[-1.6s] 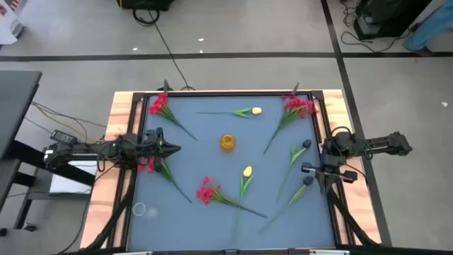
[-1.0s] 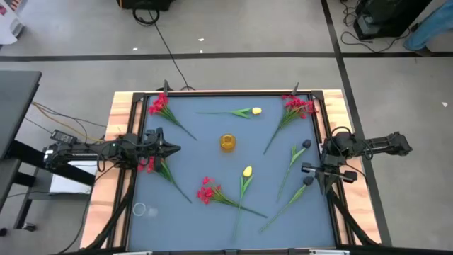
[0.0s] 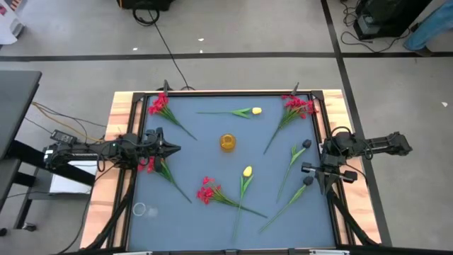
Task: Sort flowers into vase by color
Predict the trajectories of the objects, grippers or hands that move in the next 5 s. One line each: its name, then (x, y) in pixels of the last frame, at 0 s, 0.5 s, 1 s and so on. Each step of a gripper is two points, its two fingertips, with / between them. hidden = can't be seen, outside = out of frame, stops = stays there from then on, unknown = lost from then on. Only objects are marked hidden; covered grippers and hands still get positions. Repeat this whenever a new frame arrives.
robot's left gripper: (181, 148)/(181, 149) (181, 148)/(181, 149) (181, 148)/(181, 149) (181, 148)/(181, 149) (181, 146)/(181, 147) (180, 143)/(180, 144) (179, 142)/(179, 142) (183, 139)/(183, 139) (190, 140)/(191, 143) stops
robot's right gripper: (326, 195)/(323, 194) (326, 195)/(323, 194) (318, 195)/(315, 194) (304, 187)/(302, 185) (302, 183)/(300, 182) (310, 132)/(309, 130) (287, 125)/(287, 125) (273, 131)/(273, 131) (279, 152)/(284, 153) (291, 160)/(300, 162) (292, 160)/(294, 160)

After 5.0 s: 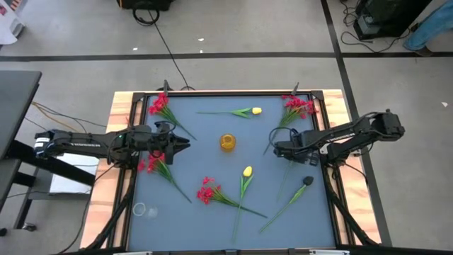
black tulip: (292, 160) (265, 129) (242, 105) (238, 107) (238, 117) (243, 117) stops
black tulip: (292, 200) (292, 200) (292, 200) (292, 200) (292, 200) (292, 200) (292, 200) (292, 200) (292, 200) (291, 199) (280, 188)
robot's left gripper: (190, 141)/(190, 145) (190, 139)/(190, 144) (189, 137)/(190, 142) (189, 131)/(190, 135) (189, 131)/(190, 135) (188, 131)/(190, 136) (188, 132)/(189, 136) (187, 132)/(189, 136) (181, 134)/(183, 138) (181, 134)/(183, 138) (184, 131)/(186, 135)
robot's right gripper: (292, 160)/(294, 160) (251, 130)/(252, 129) (239, 107)/(239, 107) (230, 113)/(231, 112) (232, 122)/(235, 119) (247, 123)/(257, 123) (267, 140)/(279, 141) (282, 175)/(294, 178) (290, 198)/(302, 200) (291, 197)/(302, 198) (286, 192)/(287, 192)

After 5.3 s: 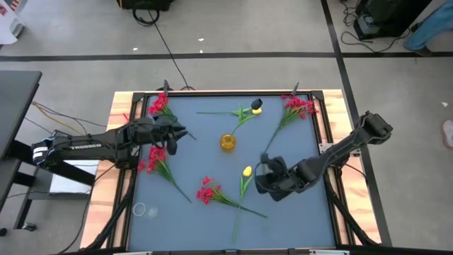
black tulip: (265, 174) (239, 138) (231, 117) (231, 114) (232, 110) (236, 116) (233, 123) (225, 112) (221, 110) stops
robot's right gripper: (264, 181)/(264, 180) (232, 143)/(232, 142) (228, 112)/(229, 111) (229, 113)/(229, 112) (230, 107)/(230, 106) (233, 116)/(233, 115) (228, 124)/(235, 120) (248, 107)/(259, 107) (284, 126)/(295, 129) (283, 123)/(292, 128) (282, 119)/(289, 124)

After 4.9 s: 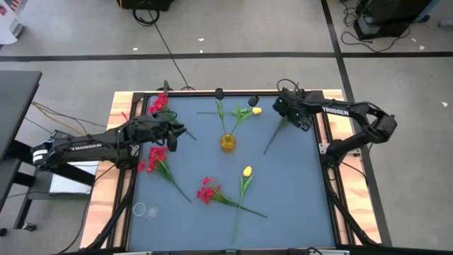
red flower bunch: (292, 115) (289, 115) (286, 96) (272, 96) (249, 101) (227, 109) (219, 117) (211, 122) (204, 127) stops
robot's left gripper: (184, 126)/(186, 129) (184, 126)/(186, 129) (184, 126)/(186, 130) (184, 121)/(186, 125) (184, 123)/(186, 125) (186, 129)/(188, 133) (186, 130)/(188, 133) (185, 130)/(187, 133) (184, 131)/(186, 134) (181, 139)/(184, 141) (181, 140)/(183, 143)
robot's right gripper: (284, 117)/(291, 123) (281, 123)/(285, 125) (278, 108)/(279, 108) (263, 105)/(263, 105) (234, 115)/(234, 114) (223, 121)/(223, 120) (221, 130)/(224, 123) (239, 135)/(244, 128) (237, 182)/(239, 172) (220, 200)/(221, 189) (222, 199)/(225, 194)

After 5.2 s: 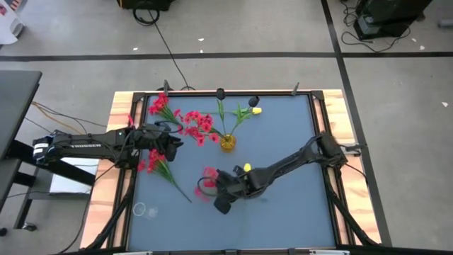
red flower bunch: (220, 186) (233, 144) (233, 113) (229, 94) (238, 99) (236, 107) (230, 112) (225, 120) (222, 125) (219, 129) (216, 136)
yellow tulip: (247, 188) (265, 185) (272, 184) stops
robot's left gripper: (181, 140)/(183, 143) (180, 141)/(182, 144) (180, 141)/(182, 144) (179, 142)/(182, 145) (179, 146)/(181, 149) (179, 145)/(181, 149) (179, 145)/(181, 149) (179, 147)/(182, 150) (174, 146)/(175, 148) (166, 172)/(168, 172) (159, 176)/(167, 174)
robot's right gripper: (221, 188)/(221, 187) (231, 144)/(232, 143) (227, 118)/(227, 117) (219, 95)/(220, 95) (232, 103)/(232, 103) (229, 108)/(230, 108) (225, 113)/(225, 112) (225, 125)/(229, 120) (254, 129)/(259, 127) (265, 130)/(270, 128) (272, 136)/(280, 131)

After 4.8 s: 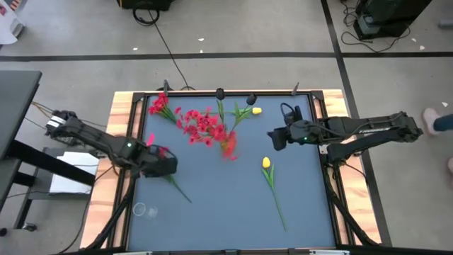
red flower bunch: (161, 169) (163, 169) (166, 169) (164, 164) (157, 155) (150, 167) (140, 185) (136, 198) (135, 206) (135, 211) (139, 213)
robot's left gripper: (161, 175)/(166, 175) (159, 175)/(171, 171) (166, 169)/(174, 167) (162, 171)/(163, 171) (162, 152)/(162, 153) (152, 178)/(152, 179) (137, 194)/(136, 195) (139, 206)/(138, 206) (141, 202)/(133, 209) (133, 188)/(121, 198) (149, 144)/(146, 154)
robot's right gripper: (268, 134)/(274, 131) (273, 132)/(284, 126) (279, 126)/(289, 122) (288, 126)/(298, 123) (276, 132)/(285, 130) (265, 152)/(274, 151) (257, 164)/(266, 164) (253, 164)/(262, 165) (252, 164)/(260, 165) (252, 165)/(261, 166) (256, 170)/(266, 169)

